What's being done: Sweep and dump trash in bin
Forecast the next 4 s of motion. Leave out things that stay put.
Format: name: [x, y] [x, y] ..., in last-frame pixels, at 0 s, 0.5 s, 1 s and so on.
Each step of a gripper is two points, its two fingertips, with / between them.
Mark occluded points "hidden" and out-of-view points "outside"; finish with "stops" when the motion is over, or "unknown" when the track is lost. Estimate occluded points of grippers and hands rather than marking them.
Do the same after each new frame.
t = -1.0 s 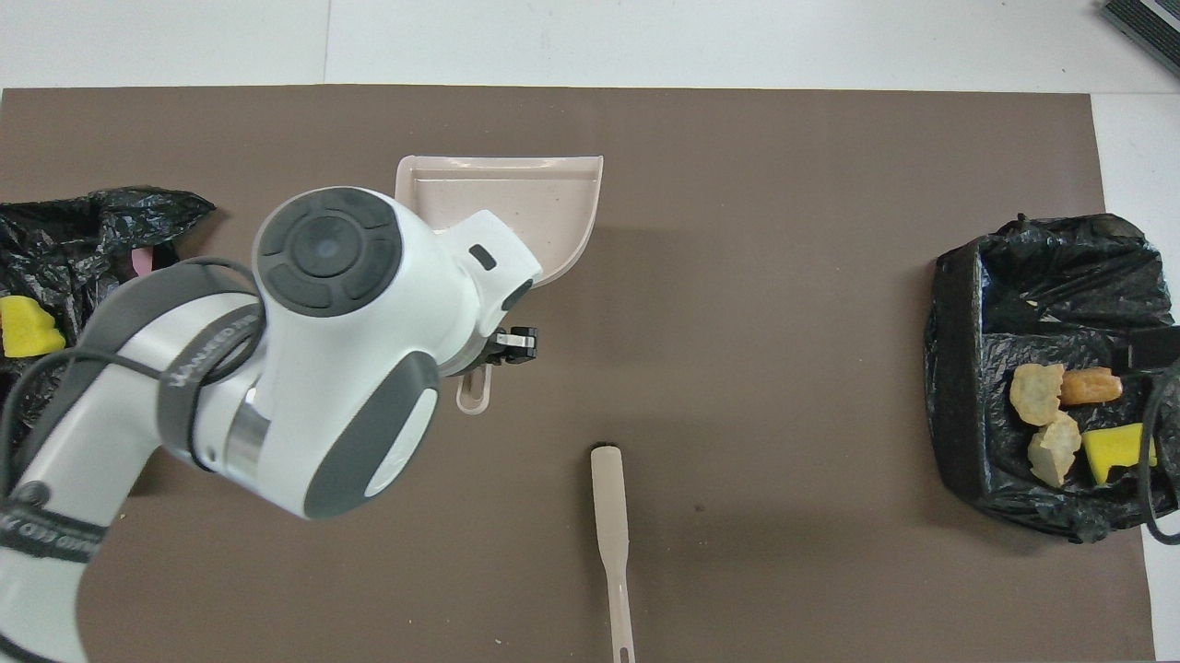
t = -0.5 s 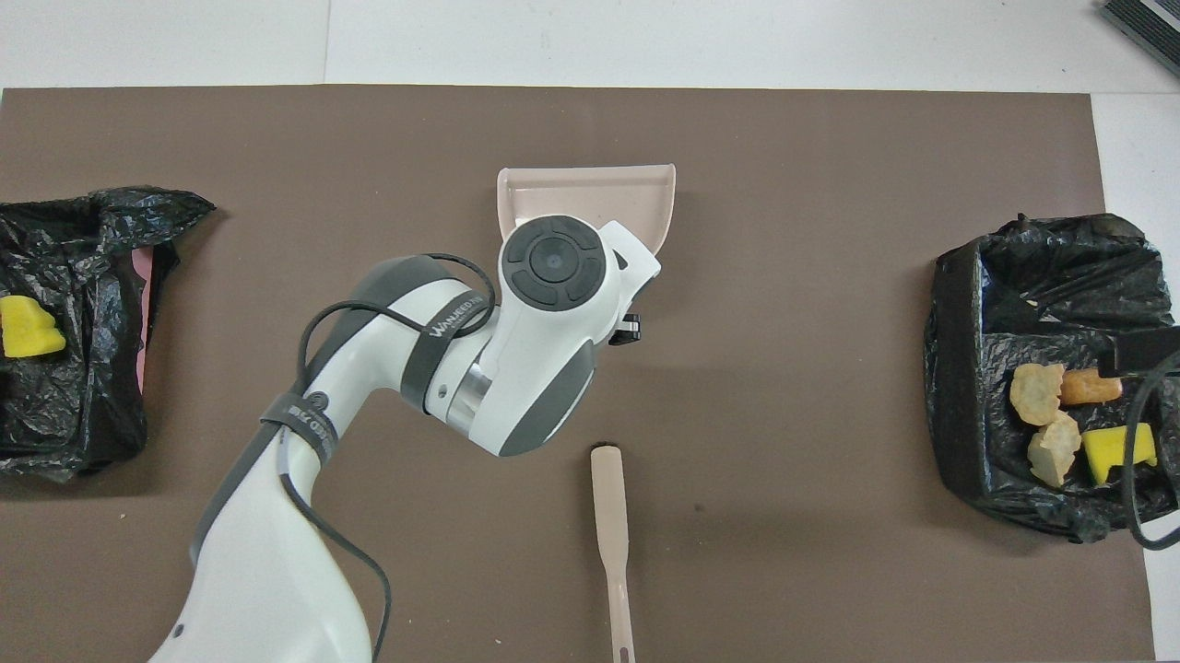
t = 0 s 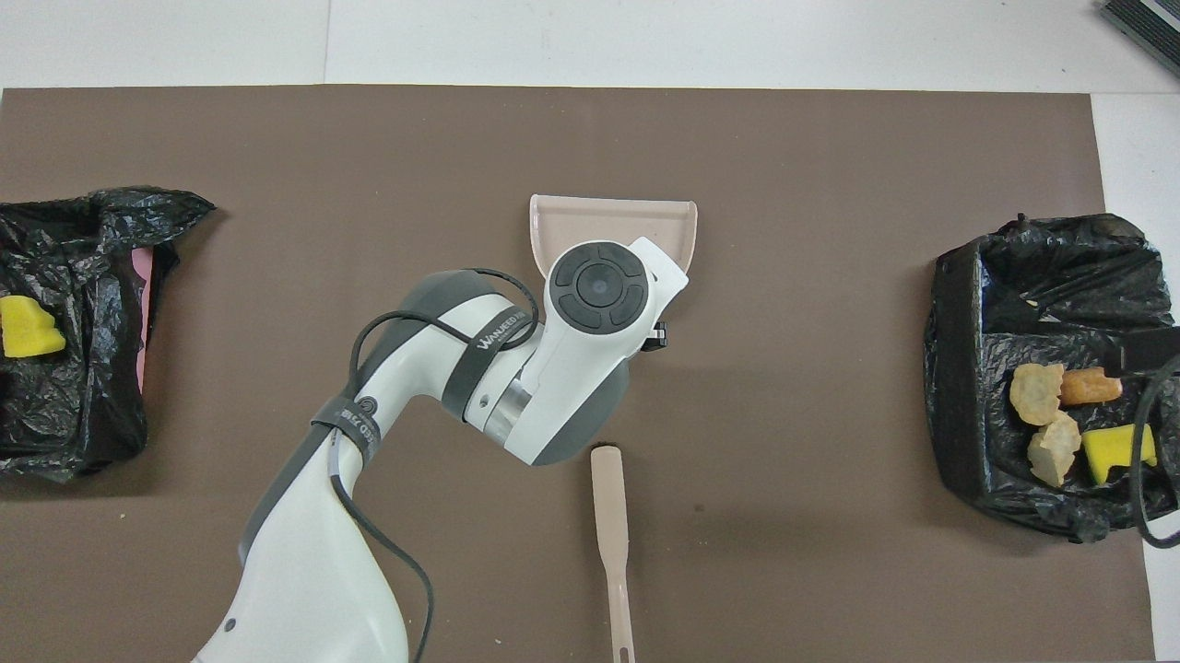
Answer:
robot's left gripper: [623, 343]/[587, 343] [569, 290]/[492, 300] [399, 247]/[314, 255] [236, 261]/[147, 262] [115, 271]/[17, 277] [123, 318]/[23, 317] [104, 335]/[0, 330] stops

